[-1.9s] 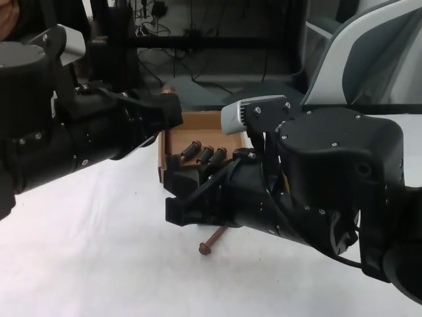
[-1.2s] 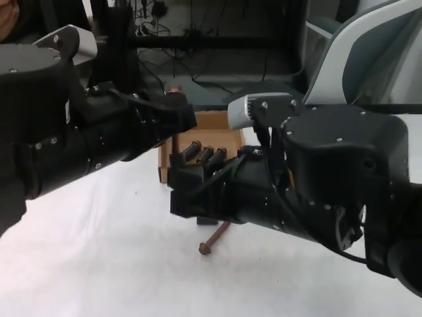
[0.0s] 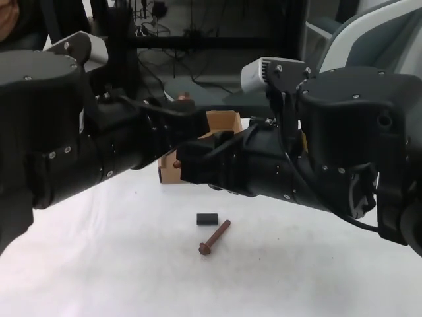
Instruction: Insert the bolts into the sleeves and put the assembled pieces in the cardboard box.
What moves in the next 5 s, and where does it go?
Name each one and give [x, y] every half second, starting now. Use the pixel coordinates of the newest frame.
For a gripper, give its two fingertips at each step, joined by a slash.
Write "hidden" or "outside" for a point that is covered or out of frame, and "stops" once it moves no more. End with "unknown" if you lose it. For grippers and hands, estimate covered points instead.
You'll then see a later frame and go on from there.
rusty brown bolt: [187, 132] [192, 134] [193, 135] [194, 137] [199, 137] [219, 131] [230, 127] [203, 135] [198, 147] [195, 155] [193, 156]
black sleeve: [189, 147] hidden hidden hidden [200, 136] [220, 129] [229, 124] [203, 130] [200, 143] [198, 151] [196, 153]
robot's left gripper: [186, 118]/[194, 117] [187, 118]/[195, 118] [162, 114]/[199, 112] [158, 114]/[198, 103] [165, 103]/[202, 94] [113, 113]/[137, 115] outside outside outside outside outside
robot's right gripper: [186, 151]/[201, 150] [191, 155]/[206, 152] [192, 153]/[207, 150] [193, 150]/[207, 147] [194, 155]/[209, 152] [218, 158]/[232, 153] [225, 122]/[237, 120] [203, 139]/[214, 138] [202, 150]/[215, 148] [189, 139]/[223, 136] [211, 150]/[248, 138]

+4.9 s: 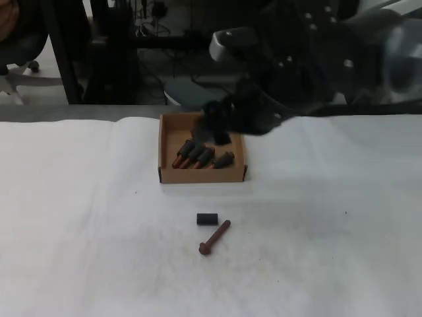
robot's left gripper: outside [17, 252]/[28, 259] [31, 242]/[41, 249] [31, 241]/[41, 249] [30, 240]/[40, 247] [22, 234]/[33, 240] [20, 233]/[32, 239] [17, 220]/[29, 226] [14, 210]/[26, 217] [14, 210]/[26, 217] [69, 236]/[87, 252]
robot's right gripper: [200, 134]/[237, 123] [286, 230]/[325, 212] [358, 257]/[395, 231] [298, 288]/[309, 246] [235, 242]/[226, 207] [230, 247]/[212, 217] [226, 262]/[207, 234] [216, 254]/[205, 239] [216, 254]/[210, 245] [212, 235]/[211, 227] [206, 163]/[210, 155]

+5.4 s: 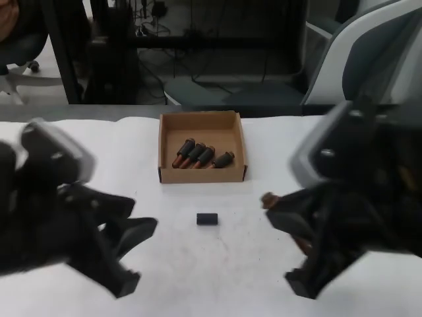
rusty brown bolt: [289, 225] [303, 230] [316, 235] [312, 241] [311, 241] [310, 239] [309, 237] [307, 234] [306, 230] [303, 221] [292, 206]
black sleeve: [207, 219] [207, 219] [207, 219] [207, 219] [207, 219] [207, 219] [207, 219] [206, 218] [205, 218] [196, 216] [185, 211]
robot's left gripper: [125, 208]/[147, 229] [161, 194]/[175, 234] [188, 187]/[190, 226] [201, 197]/[199, 235] [206, 190]/[204, 227] [208, 192]/[206, 228] [210, 200]/[207, 235] [216, 218]/[215, 231] [209, 217]/[208, 230] [185, 218]/[185, 231] [183, 212]/[189, 224]
robot's right gripper: [270, 217]/[276, 209] [312, 223]/[319, 216] [309, 227]/[316, 220] [303, 234]/[310, 227] [303, 234]/[309, 227] [302, 231]/[308, 224] [301, 230]/[308, 223] [298, 222]/[305, 215] [298, 221]/[304, 214] [298, 221]/[305, 214] [292, 196]/[300, 190]

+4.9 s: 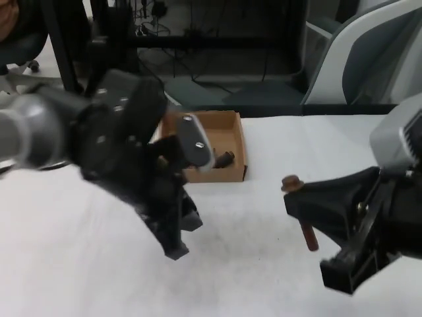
rusty brown bolt: [301, 213] [256, 180] [226, 135] [214, 135] [212, 128] [211, 130] [208, 135] [206, 139] [202, 148] [198, 156] [193, 156]
black sleeve: [188, 215] [171, 196] [171, 186] [189, 211] [195, 197] [194, 187] [196, 186] [198, 185] [197, 181] [194, 172] [192, 163]
robot's left gripper: [192, 212]/[196, 225] [164, 194]/[174, 205] [166, 174]/[177, 183] [196, 204]/[207, 214] [186, 186]/[199, 195] [189, 178]/[202, 186] [190, 171]/[204, 179] [191, 164]/[205, 172] [189, 163]/[203, 171] [189, 157]/[202, 166] [188, 149]/[202, 158]
robot's right gripper: [295, 204]/[302, 198] [255, 174]/[263, 171] [225, 126]/[232, 125] [213, 117]/[220, 118] [212, 117]/[219, 118] [212, 117]/[219, 118] [209, 122]/[216, 123] [205, 124]/[212, 125] [195, 149]/[203, 149] [191, 152]/[199, 152] [148, 142]/[200, 143]

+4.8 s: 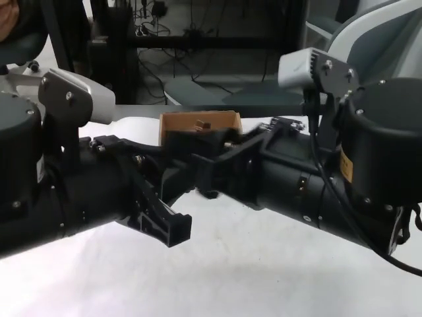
rusty brown bolt: [196, 157] [190, 153] [184, 152] [172, 133] [191, 130] [200, 147] [201, 157] stops
black sleeve: [193, 171] [190, 152] [185, 146] [174, 125] [193, 125] [203, 142] [206, 154] stops
bolt with black sleeve: hidden hidden hidden [204, 158] [204, 158] [205, 159] [209, 161] stops
robot's left gripper: [188, 157]/[202, 166] [187, 139]/[201, 149] [180, 130]/[195, 139] [165, 114]/[180, 125] [200, 113]/[210, 119] [207, 137]/[216, 142] [192, 135]/[221, 149] [183, 99]/[218, 114] [175, 122]/[219, 145] outside outside
robot's right gripper: [164, 151]/[201, 151] [152, 135]/[204, 138] [166, 131]/[219, 134] [236, 199]/[290, 182] [316, 264]/[369, 229] [332, 250]/[384, 221] [334, 247]/[385, 221] [356, 230]/[410, 205] outside outside outside

